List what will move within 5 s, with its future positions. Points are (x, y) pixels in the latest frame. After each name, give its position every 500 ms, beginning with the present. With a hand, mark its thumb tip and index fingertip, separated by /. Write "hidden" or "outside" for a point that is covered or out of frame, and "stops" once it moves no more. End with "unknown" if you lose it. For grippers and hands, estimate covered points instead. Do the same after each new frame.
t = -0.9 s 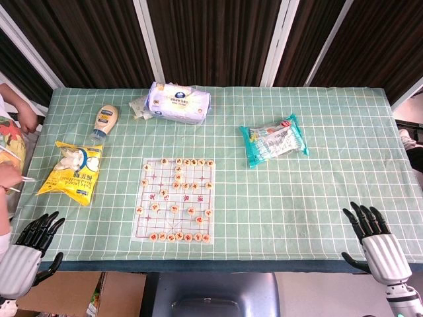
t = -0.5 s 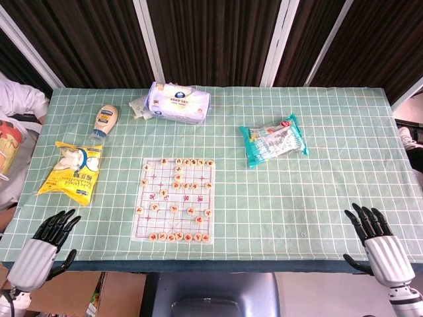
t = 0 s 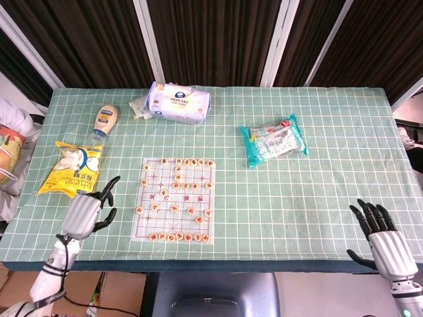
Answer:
left robot hand: (115, 209)/(120, 177) (141, 184)/(143, 166) (161, 174)/(163, 163) (172, 176)/(175, 166) (179, 177)/(182, 167) (180, 178)/(184, 167) (176, 181)/(182, 170) stops

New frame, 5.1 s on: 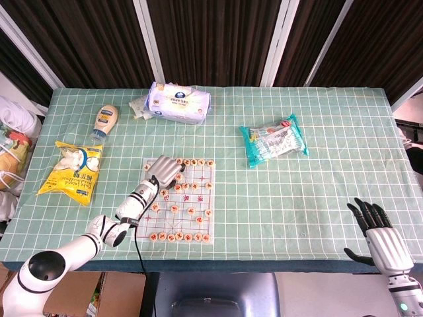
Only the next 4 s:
round wooden xiangqi piece: (178, 177) (178, 178) (184, 175) (206, 176) (209, 175) (211, 176) (212, 177) (211, 177) hidden
left robot hand: (176, 181)/(181, 172) (176, 182)/(181, 174) (183, 179)/(188, 171) (204, 181)/(209, 172) (208, 179)/(212, 170) (208, 180)/(213, 171) (210, 182)/(216, 171) (215, 187)/(227, 169) (220, 197)/(237, 173)
right robot hand: (344, 248)/(347, 204) (345, 248)/(348, 203) (342, 249)/(345, 205) (338, 252)/(338, 207) (340, 251)/(340, 206) (340, 250)/(340, 205) (341, 250)/(341, 205) stops

